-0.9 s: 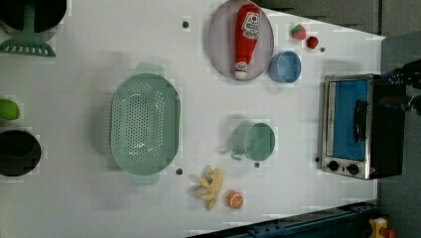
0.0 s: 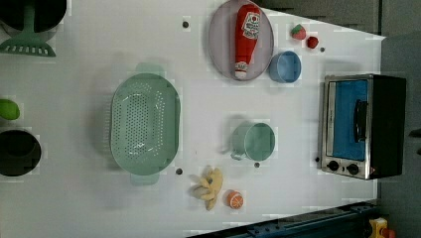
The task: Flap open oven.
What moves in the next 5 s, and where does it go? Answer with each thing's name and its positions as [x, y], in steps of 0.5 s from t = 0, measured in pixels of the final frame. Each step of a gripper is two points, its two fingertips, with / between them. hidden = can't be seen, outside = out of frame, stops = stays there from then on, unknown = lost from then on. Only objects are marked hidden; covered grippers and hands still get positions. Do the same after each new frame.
blue oven door with black handle: [347, 120] [347, 120] [347, 120] [347, 120] [347, 120] [347, 120] [347, 120] [341, 120] [327, 120] [314, 119] [314, 119]
black robot gripper: [409, 135]/[412, 133] [404, 130]/[407, 128] [397, 126]/[399, 125] [380, 124]/[382, 123] [366, 124]/[368, 123] [359, 126]/[361, 125] [357, 126]/[360, 124] [345, 125]/[348, 124] [319, 124]/[323, 123] [294, 123]/[299, 122] [303, 121]/[311, 119]

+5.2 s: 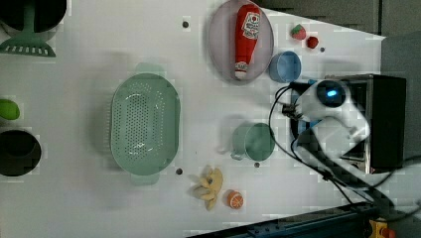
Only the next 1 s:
black robot gripper: [307, 120]/[316, 118] [338, 123]/[347, 122] [370, 126]/[378, 125]

